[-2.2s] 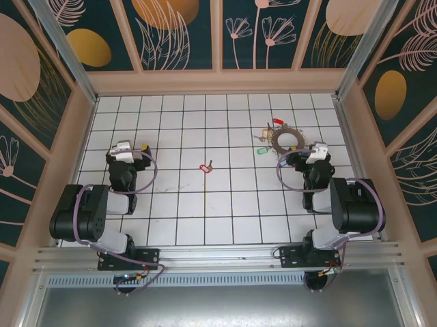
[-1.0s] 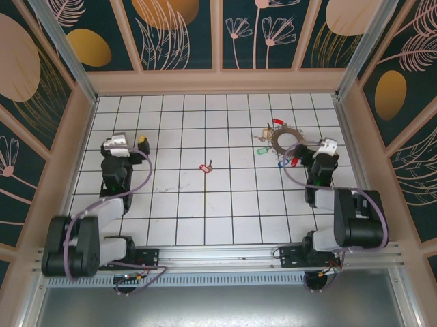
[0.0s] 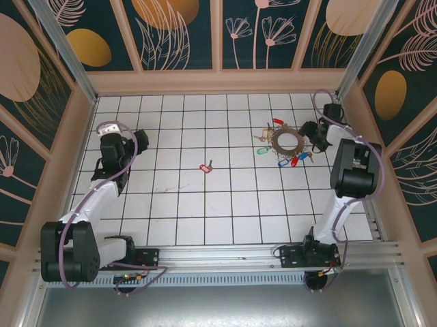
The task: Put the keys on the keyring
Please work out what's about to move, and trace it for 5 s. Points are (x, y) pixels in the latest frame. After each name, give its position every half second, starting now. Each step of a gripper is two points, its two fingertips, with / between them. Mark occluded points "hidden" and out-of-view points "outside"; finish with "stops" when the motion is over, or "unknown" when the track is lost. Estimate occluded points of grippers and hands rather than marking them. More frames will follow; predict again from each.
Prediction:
large metal keyring with tagged keys: (286, 142) (269, 143) (238, 146) stops
robot's left gripper: (117, 142)/(139, 133) (120, 143)/(142, 134) (124, 144)/(145, 135) (130, 140)/(151, 132) (136, 138)/(157, 133) (137, 138)/(158, 134) (137, 138)/(159, 134) stops
robot's right gripper: (303, 133)/(316, 143) (264, 148)/(279, 153) (243, 140)/(259, 143) (255, 149)/(262, 149) (250, 156)/(259, 155) (249, 149)/(255, 148) (250, 150)/(258, 148) (250, 153)/(256, 153) (253, 155)/(262, 154) (255, 162)/(259, 156) (253, 159)/(255, 153)

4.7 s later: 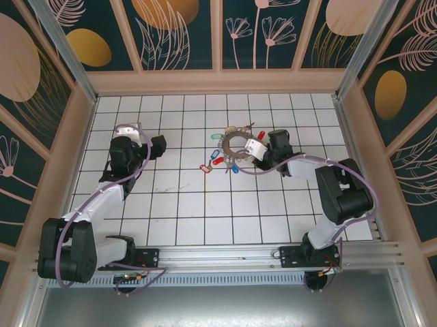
large metal keyring with tagged keys: (237, 146) (237, 146) (237, 146) (236, 144) (238, 141) (235, 151) (231, 161) (229, 168) (228, 170) (225, 170) (223, 169)
robot's left gripper: (140, 139)/(161, 137) (140, 139)/(161, 137) (140, 139)/(161, 137) (142, 140)/(162, 138) (172, 129)/(187, 140) (210, 126)/(215, 143) (226, 139)/(226, 148) (226, 149)/(226, 157) (228, 154)/(227, 160) (229, 157)/(229, 158) (226, 155)/(226, 156)
robot's right gripper: (255, 158)/(258, 152) (254, 158)/(256, 152) (253, 157)/(255, 152) (253, 151)/(253, 151) (250, 137)/(250, 137) (250, 133)/(250, 133) (235, 155)/(235, 155) (234, 157)/(234, 156) (233, 157)/(233, 157) (233, 158)/(233, 158) (232, 163)/(234, 156)

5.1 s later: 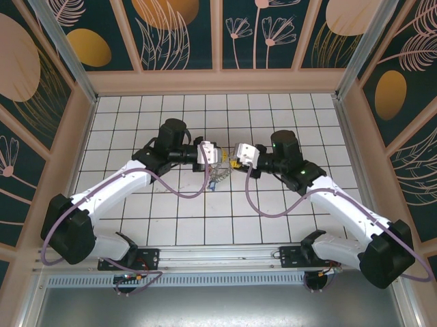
large metal keyring with tagged keys: (223, 169) (219, 168) (215, 167) (223, 169) (226, 170) (228, 169) (228, 163) (226, 147) (224, 141) (224, 146) (226, 152)
robot's left gripper: (226, 156)/(226, 156) (225, 157)/(225, 157) (226, 155)/(226, 156) (223, 144)/(224, 156) (224, 151)/(224, 160) (229, 160)/(228, 162) (228, 157)/(228, 157) (219, 121)/(219, 121) (225, 125)/(225, 125) (227, 137)/(227, 137) (229, 145)/(229, 145)
robot's right gripper: (231, 161)/(232, 155) (229, 159)/(230, 155) (227, 156)/(227, 155) (232, 163)/(232, 163) (233, 160)/(233, 160) (233, 161)/(233, 161) (234, 163)/(236, 159) (234, 158)/(241, 149) (229, 147)/(241, 137) (239, 146)/(247, 131) (236, 151)/(238, 144)

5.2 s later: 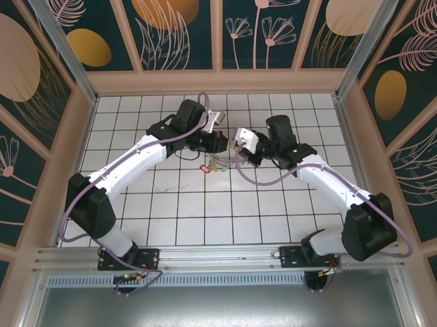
large metal keyring with tagged keys: (227, 154) (225, 159) (228, 161) (227, 167) (227, 172) (226, 177) (225, 178) (224, 180) (224, 180) (227, 178) (228, 178)
robot's left gripper: (228, 146)/(228, 146) (226, 150)/(226, 150) (227, 154)/(227, 154) (226, 150)/(227, 150) (227, 153)/(227, 153) (224, 160)/(224, 160) (226, 164)/(226, 164) stops
robot's right gripper: (236, 148)/(236, 148) (233, 154)/(233, 154) (236, 157)/(237, 156) (236, 152)/(236, 151) (240, 161)/(245, 150) (241, 161)/(243, 150) (231, 165)/(231, 157) (227, 169)/(226, 162) (226, 171)/(225, 164) (230, 168)/(229, 160) (229, 168)/(228, 161)

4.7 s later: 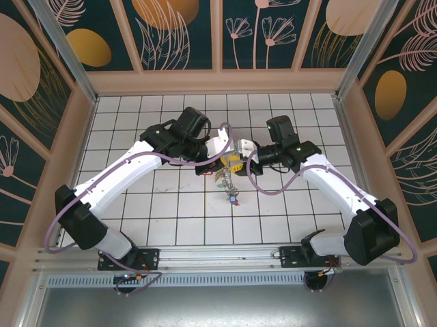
large metal keyring with tagged keys: (228, 178) (227, 178) (224, 182) (227, 181) (230, 180) (229, 181) (220, 184) (221, 184) (224, 184) stops
robot's right gripper: (229, 169)/(229, 161) (228, 165)/(227, 163) (229, 167)/(229, 167) (233, 168)/(233, 168) (232, 167)/(232, 167) (230, 168)/(230, 168) (229, 172)/(230, 163) (228, 175)/(228, 166) (225, 171)/(225, 171) (228, 170)/(228, 170) (228, 166)/(228, 166)

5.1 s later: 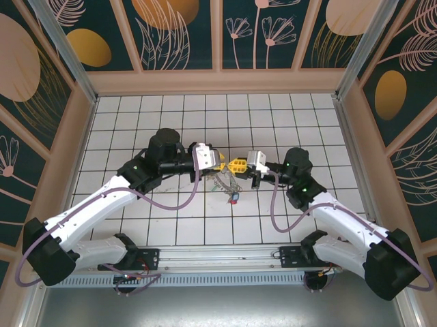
large metal keyring with tagged keys: (225, 182) (225, 174) (233, 173) (228, 178) (230, 179) (229, 180) (227, 185) (224, 191) stops
robot's left gripper: (224, 159)/(225, 165) (206, 144)/(212, 157) (205, 145)/(212, 153) (221, 156)/(222, 163) (225, 165)/(225, 171) (225, 166)/(226, 172) (225, 165)/(225, 175) (224, 173)/(225, 183) stops
robot's right gripper: (228, 166)/(228, 166) (230, 161)/(230, 161) (241, 156)/(241, 156) (234, 167)/(234, 167) (231, 167)/(231, 167) (230, 166)/(230, 166) (229, 167)/(229, 167) (228, 175)/(228, 175) stops

